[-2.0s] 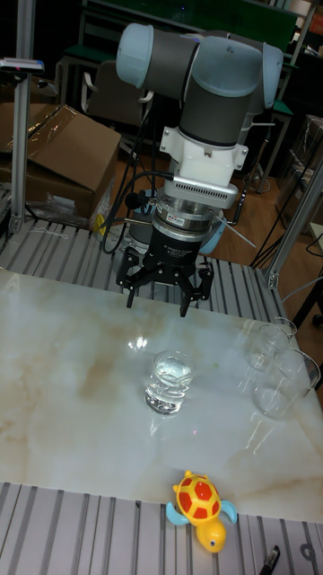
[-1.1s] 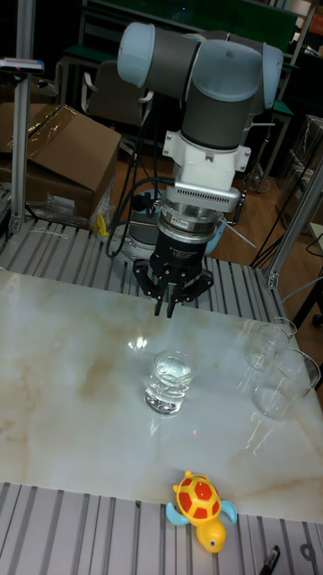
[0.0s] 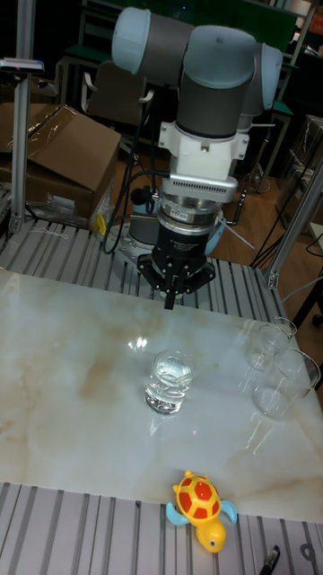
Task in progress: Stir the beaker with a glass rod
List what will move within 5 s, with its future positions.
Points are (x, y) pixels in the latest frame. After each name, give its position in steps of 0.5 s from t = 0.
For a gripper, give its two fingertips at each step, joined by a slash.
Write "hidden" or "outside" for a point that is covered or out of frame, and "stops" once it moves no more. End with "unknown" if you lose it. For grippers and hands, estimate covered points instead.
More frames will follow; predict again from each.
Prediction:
black two-finger gripper: (167, 308)/(171, 308) (175, 312)/(179, 313) (160, 314)/(164, 314) (150, 319)/(154, 320) (153, 325)/(158, 326) (156, 331)/(161, 332) (162, 337)/(167, 338) (174, 342)/(178, 343) (172, 344)/(177, 345) (158, 342)/(162, 343) (162, 342)/(167, 342)

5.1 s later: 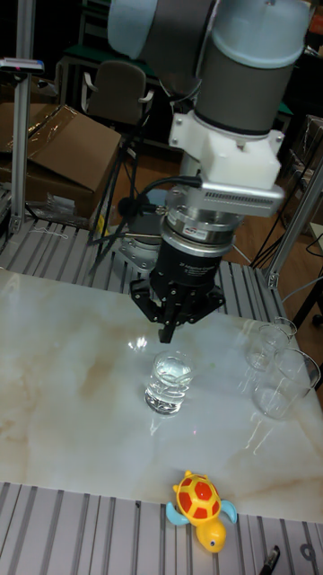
black two-finger gripper: (163, 342)/(168, 342) (169, 336)/(189, 337) (175, 332)/(203, 335) (179, 333)/(206, 336) (188, 346)/(219, 349) (197, 358)/(232, 362) (193, 361)/(228, 365) (189, 365)/(223, 367) (191, 369)/(225, 372) (192, 373)/(226, 376) (193, 375)/(226, 378)

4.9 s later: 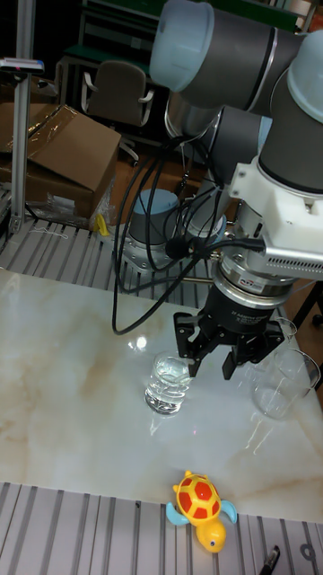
clear glass rod: (184, 379) (184, 379) (183, 379) (183, 378) (182, 377) (182, 375) (183, 371) (185, 367) (182, 364) (180, 360) (183, 361)
black two-finger gripper: (193, 375)/(227, 378) (195, 376)/(221, 378) (196, 376)/(214, 378) (197, 375)/(210, 376) (197, 372)/(209, 374) (197, 370)/(208, 371) (200, 363)/(211, 364) (203, 356)/(213, 357) (199, 352)/(210, 353) (196, 349)/(206, 349) (199, 349)/(210, 350)

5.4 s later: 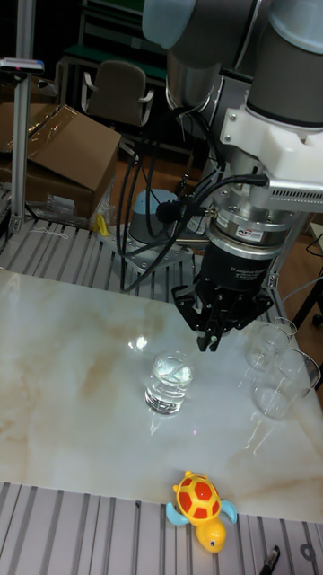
clear glass rod: (186, 362) (191, 361) (195, 361) (196, 361) (196, 362) (193, 361) (186, 357) (182, 360) (180, 364) (180, 367) (182, 370)
black two-finger gripper: (202, 350)/(213, 351) (207, 349)/(218, 349) (212, 348)/(222, 348) (212, 347)/(223, 348) (212, 347)/(223, 348) (209, 346)/(220, 346) (200, 342)/(211, 342) (196, 345)/(207, 345) (193, 350)/(203, 350) (193, 352)/(204, 352) (195, 355)/(206, 355)

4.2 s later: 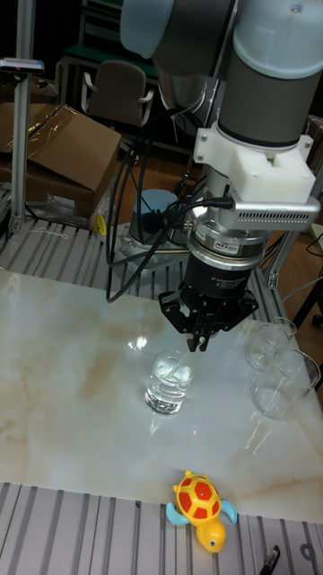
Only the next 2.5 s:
clear glass rod: (180, 364) (181, 368) (181, 371) (180, 372) (179, 374) (178, 374)
black two-finger gripper: (192, 351)/(203, 351) (194, 354)/(205, 353) (193, 353)/(203, 352) (188, 346)/(196, 346) (182, 339)/(189, 340) (179, 336)/(184, 336)

